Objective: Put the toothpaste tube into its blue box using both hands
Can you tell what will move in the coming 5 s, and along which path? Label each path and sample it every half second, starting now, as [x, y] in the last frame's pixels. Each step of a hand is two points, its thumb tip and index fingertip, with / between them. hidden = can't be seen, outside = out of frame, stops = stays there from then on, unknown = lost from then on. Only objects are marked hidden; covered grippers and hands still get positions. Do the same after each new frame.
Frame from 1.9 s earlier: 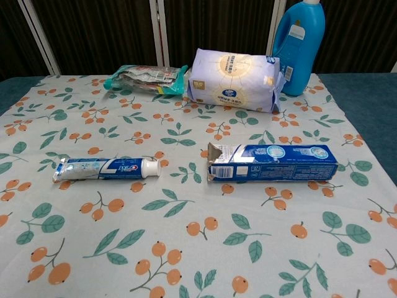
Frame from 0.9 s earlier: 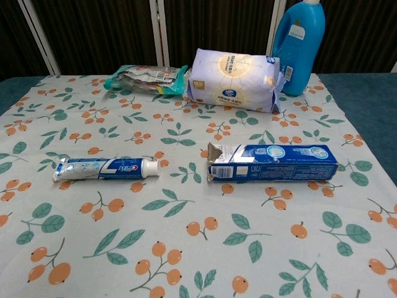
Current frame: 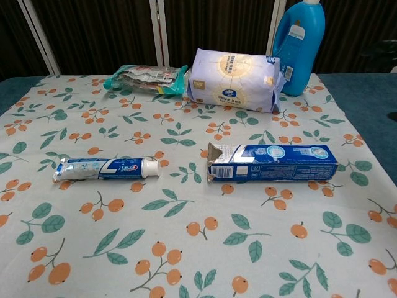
blue toothpaste box: [272, 163] [272, 163] [272, 163] [275, 165] [279, 162] [319, 111] [334, 78] [338, 76] [344, 69] [346, 61] [333, 58]
toothpaste tube with white cap: [107, 169] [107, 169] [107, 169] [107, 169] [107, 169] [107, 169] [107, 169] [107, 169] [105, 161] [110, 101] hidden
left robot hand: outside outside outside outside outside outside [34, 156]/[62, 113] [89, 178]/[110, 147] [91, 172]/[102, 151] [96, 109]/[104, 89] outside
right robot hand: [389, 115]/[363, 55] [292, 151]/[269, 101] [282, 169]/[261, 123] [280, 173]/[269, 141] [282, 169]/[274, 139] [325, 120]/[326, 80] [347, 89]/[349, 48] [350, 89]/[354, 47] [357, 82]/[361, 41] [359, 74]/[365, 34] [350, 73]/[350, 28]

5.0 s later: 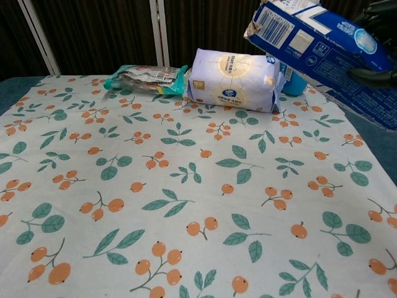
blue toothpaste box: [333, 58] [328, 60] [328, 61] [328, 61] [333, 52] [350, 37] [373, 26] [386, 17] [389, 14] hidden hidden
right robot hand: [350, 73]/[350, 28] [346, 76]/[349, 30] [345, 77]/[349, 31] [345, 77]/[349, 32] [348, 66]/[356, 22] [359, 33]/[376, 6] [369, 3]/[391, 0] outside outside outside outside

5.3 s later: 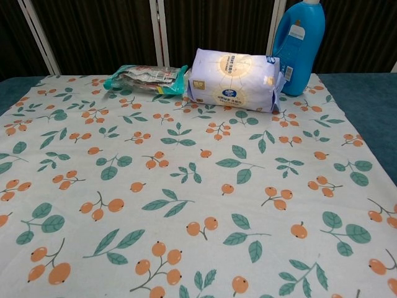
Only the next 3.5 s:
blue toothpaste box: hidden hidden hidden hidden [391, 123] [379, 155] [364, 184] [357, 196]

